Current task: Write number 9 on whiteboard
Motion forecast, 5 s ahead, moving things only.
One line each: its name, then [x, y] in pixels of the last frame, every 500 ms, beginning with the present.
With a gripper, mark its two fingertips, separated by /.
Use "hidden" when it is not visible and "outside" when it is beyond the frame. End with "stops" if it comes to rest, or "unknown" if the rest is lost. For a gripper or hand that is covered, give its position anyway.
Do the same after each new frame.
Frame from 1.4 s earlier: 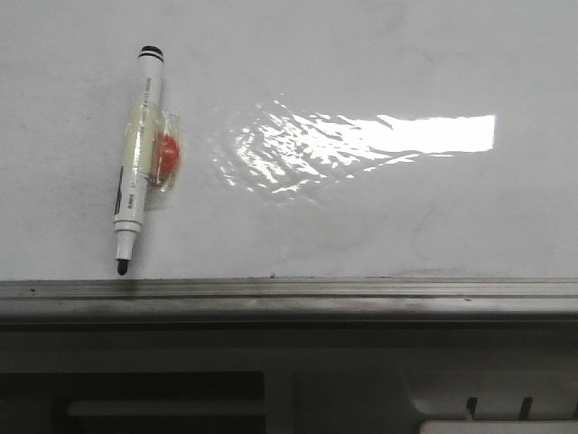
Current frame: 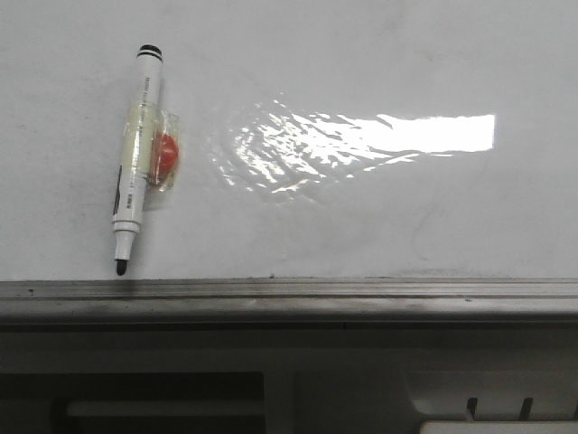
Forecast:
white marker with red magnet: [142, 156] [142, 156] [142, 156] [142, 156] [142, 156] [143, 156] [164, 158] [216, 68] [232, 105] [255, 102] [299, 42]
left gripper: outside outside outside outside [142, 179]/[105, 170] [164, 194]/[132, 184] [172, 203]/[149, 193] [216, 143]/[181, 114] [220, 186]/[190, 145] [191, 156]/[171, 121] [109, 13]/[86, 2]
right gripper: outside outside outside outside outside outside outside [351, 48]/[418, 66] [261, 30]/[331, 47] [283, 26]/[323, 37] [320, 0]/[352, 13]

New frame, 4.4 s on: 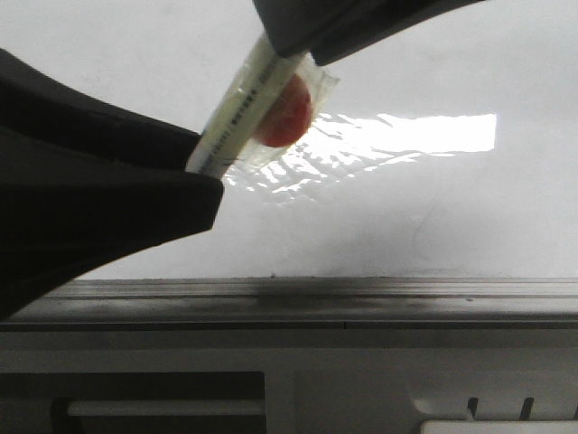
white marker with red magnet: [240, 116] [299, 51] [296, 23] [294, 63] [315, 136] [221, 116] [197, 104] [195, 99] [133, 132] [60, 175] [60, 176]
left gripper: [218, 203]/[200, 160] [109, 13]/[86, 2] outside outside outside [168, 187]/[129, 136] [174, 182]/[143, 141] [178, 174]/[154, 146] [128, 189]/[89, 150] [69, 209]/[11, 156] outside
right gripper: [271, 34]/[313, 45] [320, 0]/[352, 13] outside [308, 12]/[334, 14] [321, 74]/[355, 84] [225, 34]/[275, 53] [202, 20]/[255, 40] [195, 13]/[258, 39] [203, 4]/[262, 34] [226, 0]/[264, 25] outside

